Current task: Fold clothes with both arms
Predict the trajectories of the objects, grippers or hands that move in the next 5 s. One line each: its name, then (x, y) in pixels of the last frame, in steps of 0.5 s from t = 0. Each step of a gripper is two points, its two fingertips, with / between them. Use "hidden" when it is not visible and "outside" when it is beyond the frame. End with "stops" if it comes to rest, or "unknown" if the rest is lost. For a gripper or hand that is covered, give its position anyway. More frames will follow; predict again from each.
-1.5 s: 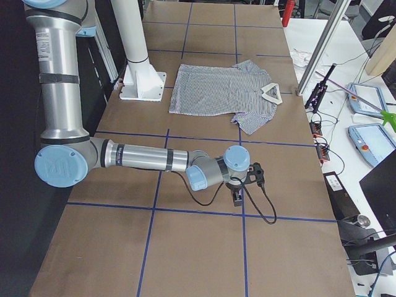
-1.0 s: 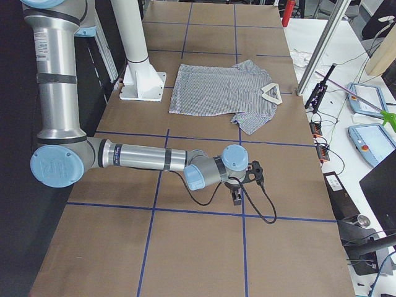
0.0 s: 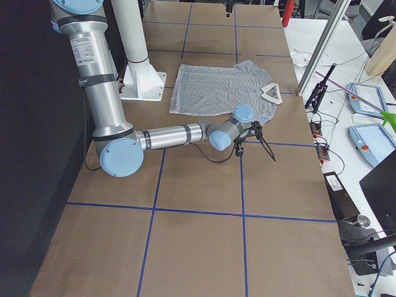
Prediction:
robot's left gripper: (231, 14)/(228, 18) (230, 18)/(227, 22) (230, 19)/(227, 23) (230, 19)/(227, 23) (229, 19)/(227, 23) (229, 19)/(227, 23) (229, 19)/(227, 23) (228, 19)/(226, 22) (232, 21)/(229, 25) (241, 42)/(240, 48) (246, 57)/(246, 63)
robot's right gripper: (234, 139)/(237, 154) (246, 125)/(244, 137) (249, 127)/(247, 137) (250, 129)/(248, 138) (250, 127)/(248, 133) (249, 127)/(249, 127) (248, 116)/(248, 116) (251, 94)/(251, 94) (255, 88)/(253, 92) (247, 83)/(242, 95) (236, 88)/(230, 101)

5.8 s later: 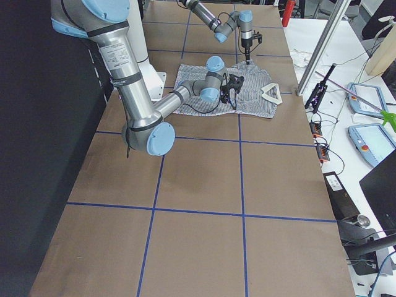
robot's left gripper: (248, 63)/(248, 66) (249, 63)/(249, 63) (249, 71)/(249, 71) (248, 78)/(248, 79) (241, 72)/(242, 76) (227, 65)/(227, 68) (225, 65)/(226, 68) (225, 65)/(225, 68) (225, 66)/(225, 68) (224, 66)/(224, 69) (221, 66)/(221, 70)
robot's right gripper: (234, 89)/(229, 102) (234, 90)/(229, 104) (233, 92)/(228, 105) (232, 93)/(228, 106) (221, 92)/(216, 105) (192, 96)/(186, 108) (180, 100)/(174, 110) (176, 106)/(169, 115) (174, 108)/(169, 115) (173, 109)/(170, 113) (172, 109)/(171, 109)

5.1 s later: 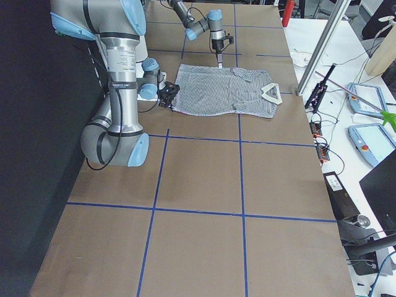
striped polo shirt: (224, 92) (224, 91) (224, 91) (224, 91) (224, 91) (224, 91) (224, 91) (223, 91) (222, 90) (219, 89) (215, 87)
robot's left gripper: (220, 67)/(220, 70) (200, 66)/(201, 69) (186, 63)/(187, 68) (183, 64)/(184, 68) (183, 64)/(184, 67) (181, 65)/(181, 65) (178, 65)/(178, 65) (175, 65)/(175, 65) (177, 55)/(177, 55) (181, 49)/(181, 49) (179, 39)/(179, 40)
robot's right gripper: (172, 108)/(172, 109) (172, 106)/(172, 106) (171, 106)/(171, 106) (171, 106)/(171, 106) (171, 106)/(171, 106) (171, 106)/(171, 106) (171, 105)/(170, 106) (170, 103)/(170, 103) (171, 102)/(171, 102) (172, 99)/(172, 100) (165, 96)/(165, 96)

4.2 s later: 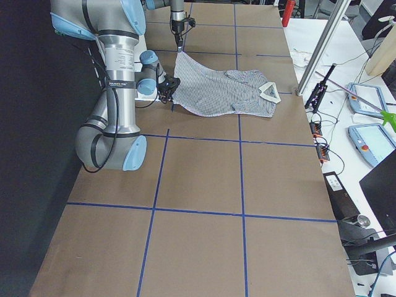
striped polo shirt: (222, 90) (217, 89) (213, 87) (218, 88) (228, 91) (233, 93) stops
robot's left gripper: (179, 53)/(179, 53) (181, 46)/(181, 46) (178, 38)/(178, 38) (191, 48)/(191, 48) (225, 57)/(225, 57) (243, 62)/(243, 62) (247, 64)/(247, 64) (244, 61)/(246, 64) (241, 61)/(242, 64) stops
robot's right gripper: (172, 101)/(172, 101) (170, 98)/(170, 98) (161, 94)/(161, 94) (181, 93)/(181, 93) (221, 104)/(221, 104) (248, 110)/(247, 111) (254, 111)/(254, 111) (245, 104)/(241, 111) (222, 102)/(216, 112) (215, 106)/(208, 116) (215, 111)/(209, 119)

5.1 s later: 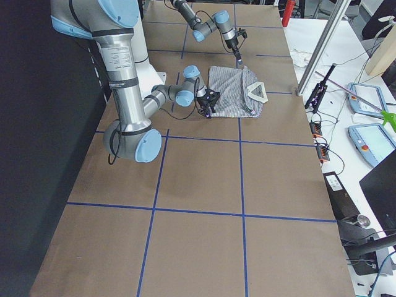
striped polo shirt: (235, 93) (225, 96) (216, 99) (199, 101) (194, 102) stops
robot's left gripper: (239, 62)/(241, 65) (238, 64)/(239, 67) (237, 64)/(238, 68) (237, 65)/(238, 68) (234, 66)/(235, 69) (227, 67)/(227, 69) (226, 66)/(227, 68) (226, 66)/(226, 68) (222, 61)/(222, 63) (214, 66)/(214, 69) (206, 69)/(208, 72)
robot's right gripper: (214, 112)/(210, 118) (212, 114)/(212, 114) (184, 102)/(184, 102) (161, 99)/(161, 99) (176, 78)/(170, 87) (197, 52)/(190, 67) (205, 41)/(200, 57) (205, 41)/(200, 57) (205, 49)/(200, 65) (207, 53)/(202, 68) (208, 53)/(203, 68)

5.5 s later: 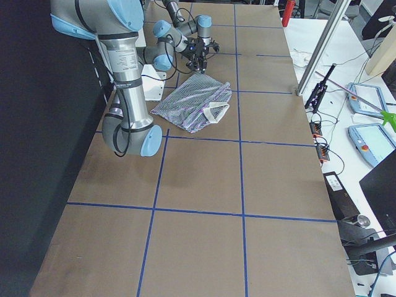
striped polo shirt: (194, 102) (194, 102) (194, 102) (194, 102) (194, 102) (199, 99) (209, 94) (219, 88) (223, 85) stops
robot's left gripper: (200, 71)/(202, 75) (196, 73)/(198, 77) (196, 74)/(197, 76) (196, 74)/(197, 75) (197, 74)/(197, 74) (204, 71)/(204, 71) (222, 63)/(222, 63) (248, 65)/(248, 66) (258, 62)/(260, 65) (249, 55)/(251, 57) (247, 54)/(249, 56)
robot's right gripper: (208, 54)/(202, 70) (208, 55)/(202, 70) (208, 55)/(203, 70) (208, 56)/(203, 71) (208, 58)/(202, 73) (208, 58)/(202, 73) (207, 56)/(202, 71) (207, 60)/(202, 75) (205, 69)/(200, 84) (198, 84)/(194, 94) (193, 89)/(189, 98)

